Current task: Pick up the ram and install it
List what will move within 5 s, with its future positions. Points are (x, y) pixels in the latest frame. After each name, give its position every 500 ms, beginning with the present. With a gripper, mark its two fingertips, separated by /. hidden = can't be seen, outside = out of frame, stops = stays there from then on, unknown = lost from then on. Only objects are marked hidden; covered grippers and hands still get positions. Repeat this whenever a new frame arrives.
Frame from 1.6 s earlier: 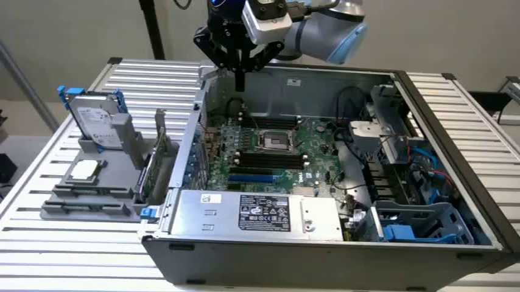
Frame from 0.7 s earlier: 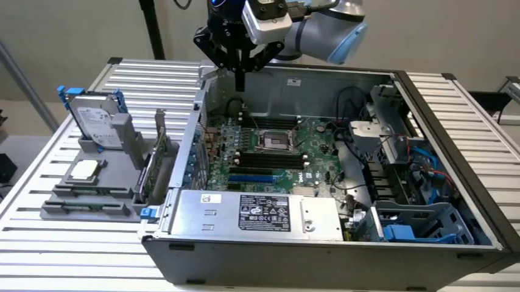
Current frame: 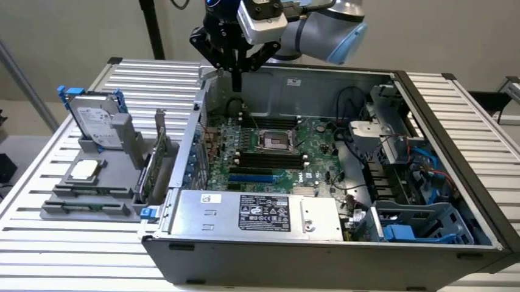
gripper: (238, 87)/(238, 87) (227, 89)/(227, 89) (213, 91)/(213, 91) (199, 92)/(199, 92) (185, 94)/(184, 94) (170, 96)/(170, 96) (155, 98)/(155, 98) (140, 99)/(140, 99) (125, 101)/(125, 101) (110, 103)/(110, 103) (95, 105)/(95, 105)

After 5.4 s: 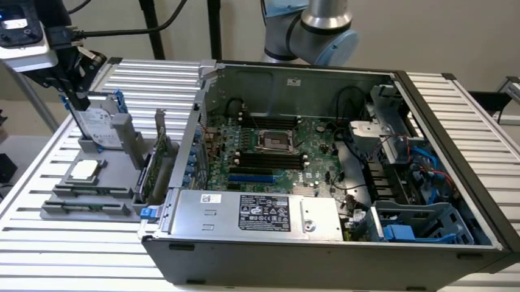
gripper: (85, 106)/(84, 106) (77, 108)/(77, 108) (72, 114)/(72, 114) (65, 124)/(65, 124) (58, 133)/(58, 133) (56, 135)/(56, 135) stops

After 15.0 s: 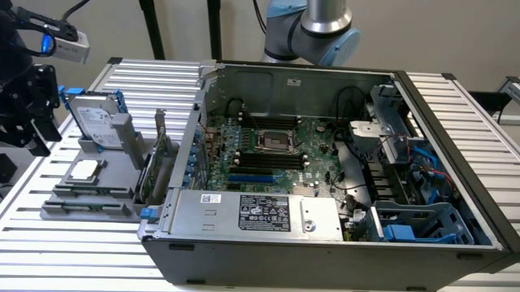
gripper: (54, 140)/(44, 152) (57, 143)/(47, 157) (60, 147)/(50, 161) (63, 151)/(53, 165) (65, 155)/(56, 169) (68, 159)/(59, 172) (70, 163)/(61, 176) (72, 166)/(63, 179) (74, 170)/(65, 183) (75, 173)/(67, 186) (77, 176)/(69, 189)

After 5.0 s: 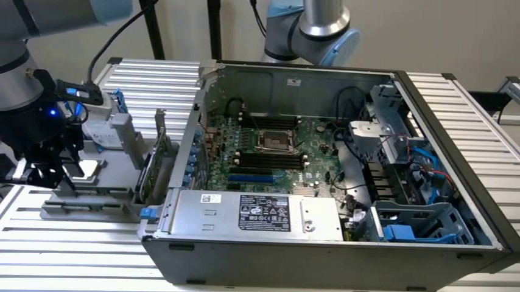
gripper: (77, 176)/(69, 189) (79, 179)/(71, 193) (81, 183)/(73, 196) (82, 186)/(75, 199) (84, 189)/(77, 202) (86, 192)/(79, 205) (88, 195)/(81, 208) (89, 198)/(82, 211) stops

